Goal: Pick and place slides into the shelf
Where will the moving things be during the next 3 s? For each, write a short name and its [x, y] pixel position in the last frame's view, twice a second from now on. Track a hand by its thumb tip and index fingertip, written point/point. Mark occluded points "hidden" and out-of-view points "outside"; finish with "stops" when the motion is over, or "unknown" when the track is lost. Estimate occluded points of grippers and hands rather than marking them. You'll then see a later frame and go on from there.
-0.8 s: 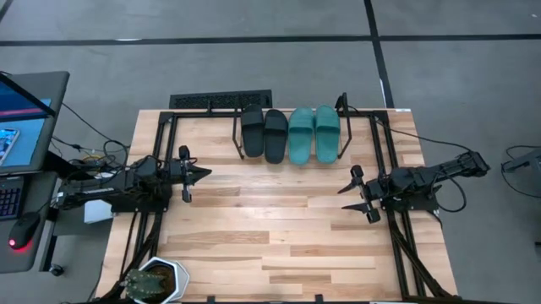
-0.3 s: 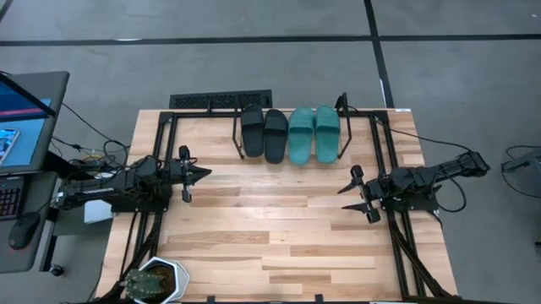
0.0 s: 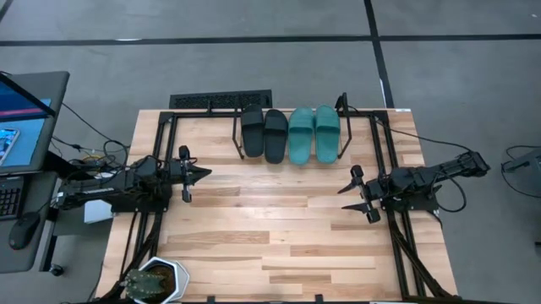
human hand: outside [1, 263]/[8, 255] [8, 225]/[25, 219] [14, 223]/[30, 219] stops

